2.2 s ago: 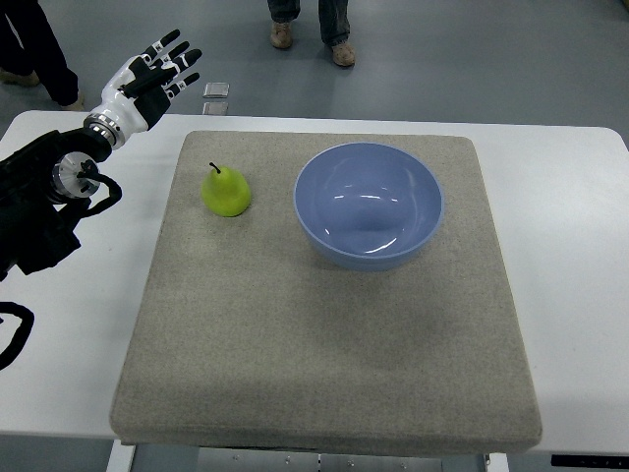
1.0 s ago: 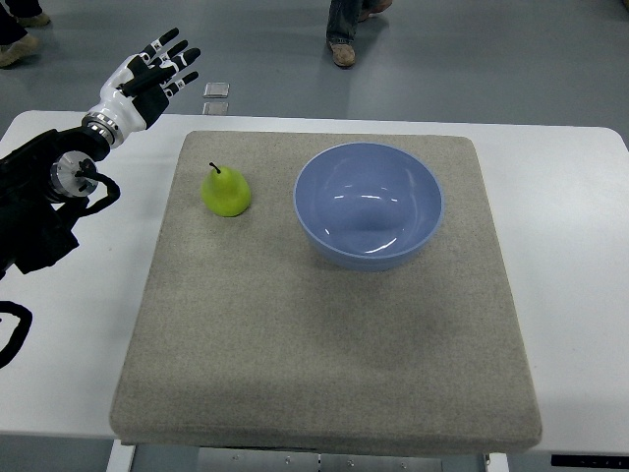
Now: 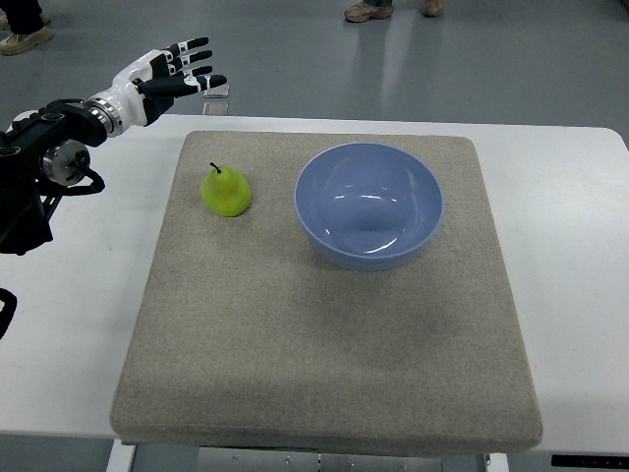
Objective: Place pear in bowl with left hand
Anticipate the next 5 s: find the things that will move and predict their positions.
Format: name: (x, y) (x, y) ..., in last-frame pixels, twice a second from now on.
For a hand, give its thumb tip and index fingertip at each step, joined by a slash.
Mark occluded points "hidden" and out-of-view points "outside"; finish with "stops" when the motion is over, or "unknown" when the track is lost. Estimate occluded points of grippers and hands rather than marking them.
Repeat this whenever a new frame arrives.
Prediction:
green pear: (226, 192) (226, 192) (226, 192) (226, 192) (226, 192) (226, 192) (226, 192) (226, 192) (227, 189) (228, 186) (236, 164)
black and white robot hand: (225, 80)/(207, 40) (221, 110)/(222, 61) (216, 141)/(237, 82) (216, 177)/(252, 120) (205, 193)/(254, 145) (200, 205)/(250, 164) (204, 211)/(254, 171) (207, 217)/(258, 178) (212, 214)/(257, 178) (215, 210)/(255, 178) (225, 190)/(263, 158)

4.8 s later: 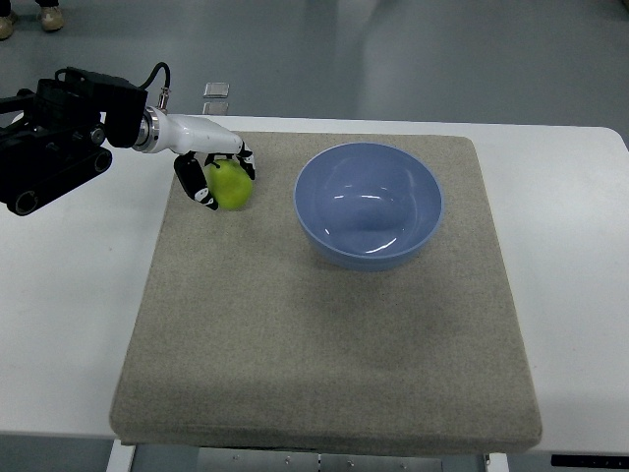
green pear: (228, 184) (249, 135) (278, 122) (312, 135) (346, 151) (354, 180) (353, 199) (353, 198) (354, 198) (353, 210) (373, 215)
black and white robot hand: (216, 208)/(254, 178) (238, 163)/(277, 128) (266, 152)/(308, 115) (298, 165)/(345, 127) (329, 182)/(381, 145) (338, 209)/(389, 175) (337, 227)/(385, 193) (339, 225)/(384, 191) (341, 224)/(386, 191) (340, 224)/(392, 186) (342, 223)/(398, 182)

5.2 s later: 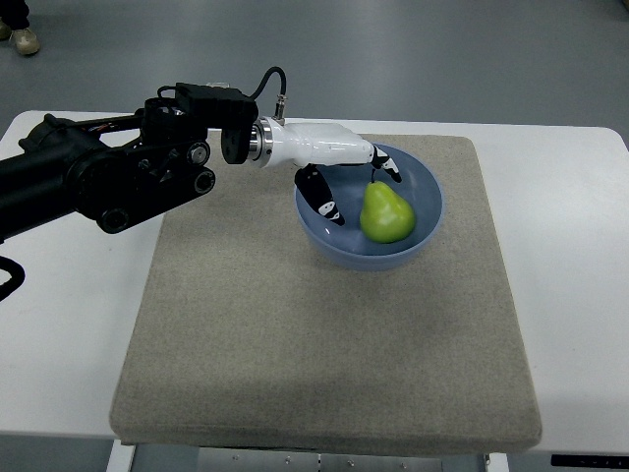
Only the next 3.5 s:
green pear: (386, 214) (369, 230) stops
black and white robot hand: (343, 223)/(400, 181) (317, 142)/(356, 82) (267, 94)/(281, 29) (237, 54)/(222, 4) (222, 35)/(195, 0) (210, 28)/(184, 0) (191, 24)/(163, 5) (176, 22)/(144, 10)

